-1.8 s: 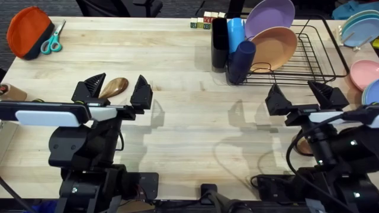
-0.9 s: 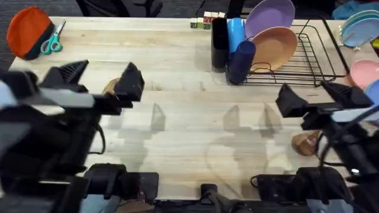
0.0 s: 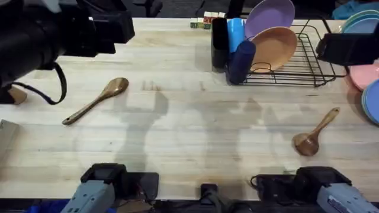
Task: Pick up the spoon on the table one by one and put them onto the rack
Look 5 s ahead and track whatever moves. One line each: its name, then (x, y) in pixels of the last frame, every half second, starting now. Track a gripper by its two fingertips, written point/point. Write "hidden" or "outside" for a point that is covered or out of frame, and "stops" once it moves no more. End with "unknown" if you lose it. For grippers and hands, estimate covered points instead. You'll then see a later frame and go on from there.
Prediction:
robot's right gripper: (324, 41)/(371, 40) (319, 89)/(365, 67) (360, 134)/outside (376, 144)/outside (378, 141)/outside (366, 136)/outside (374, 140)/(372, 103) (368, 135)/(355, 102) (363, 134)/(350, 103) (361, 126)/(351, 95) (349, 127)/(341, 99)

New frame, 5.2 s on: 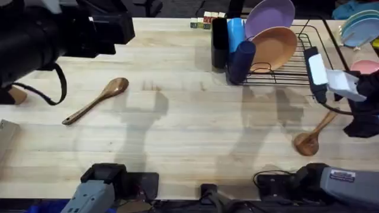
short wooden ladle: (314, 134) (314, 134) (314, 134) (314, 134) (314, 134) (316, 133) (314, 123) (300, 123) (277, 113) (262, 101) (249, 82)
robot's right gripper: (343, 128)/(335, 101) (329, 137)/(323, 111) (323, 140)/(317, 115) (321, 139)/(317, 115) (320, 133)/(318, 119) (319, 131)/(318, 123) (317, 129)/(317, 128) (308, 125)/(308, 125) (282, 116)/(282, 116) (268, 104)/(268, 103) (251, 89)/(251, 89)

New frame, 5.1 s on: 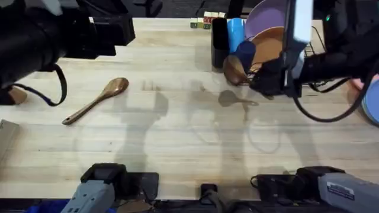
short wooden ladle: (246, 78) (242, 30) (232, 11) (223, 9) (218, 19) (223, 24) (217, 30) (213, 36) (216, 43) (217, 47) (217, 47)
robot's left gripper: (74, 19)/(120, 21) (74, 19)/(120, 21) (74, 19)/(120, 21) (74, 19)/(120, 21) (74, 19)/(120, 21) (74, 19)/(120, 21) (74, 19)/(120, 21) (74, 19)/(120, 21) (74, 19)/(120, 21) (63, 22)/(111, 24) (73, 46)/(117, 57)
robot's right gripper: (250, 83)/(250, 83) (243, 31)/(243, 31) (231, 5)/(231, 5) (223, 7)/(223, 7) (219, 22)/(219, 22) (223, 27)/(223, 27) (220, 31)/(228, 20) (216, 26)/outside (227, 18)/outside (255, 40)/(285, 17) (264, 52)/(296, 30)

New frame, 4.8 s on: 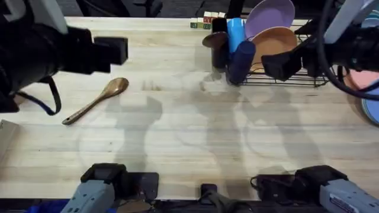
robot's left gripper: (65, 34)/(113, 42) (76, 51)/(116, 66) (81, 57)/(115, 74) (58, 73)/(93, 85) (53, 73)/(85, 90) (56, 75)/(86, 92) (74, 86)/(98, 99) (89, 97)/(108, 107) (89, 96)/(107, 106) (96, 98)/(99, 99) (99, 97)/(99, 97)

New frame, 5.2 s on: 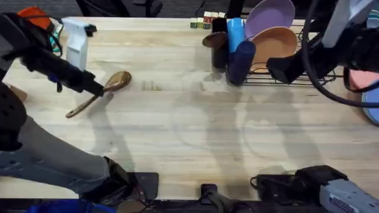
short wooden ladle: (217, 47) (217, 47) (217, 47) (217, 47) (217, 47) (217, 47) (217, 47) (218, 47) (220, 48) (229, 47) (229, 48)
long wooden spoon: (101, 93) (106, 70) (137, 46) (167, 21) (191, 1) (222, 2) (240, 10) (249, 15) (232, 19) (229, 24) (226, 26)
robot's left gripper: (101, 92)/(101, 92) (105, 69)/(105, 69) (138, 52)/(138, 52) (171, 16)/(171, 16) outside outside outside (253, 16)/(253, 16) (234, 22)/(234, 22) (228, 35)/(228, 35) (222, 31)/(231, 39)

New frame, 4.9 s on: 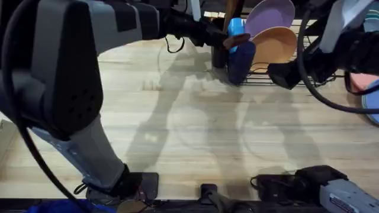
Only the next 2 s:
long wooden spoon: (228, 25) (216, 28) stops
robot's left gripper: (223, 32)/(230, 38) (211, 27)/(226, 38) (182, 15)/(201, 29) (122, 15)/(153, 34) (92, 45)/(131, 63)
robot's right gripper: (270, 60)/(301, 32) (270, 60)/(301, 32) (270, 61)/(301, 32) (276, 56)/(313, 37) (287, 62)/(324, 57)

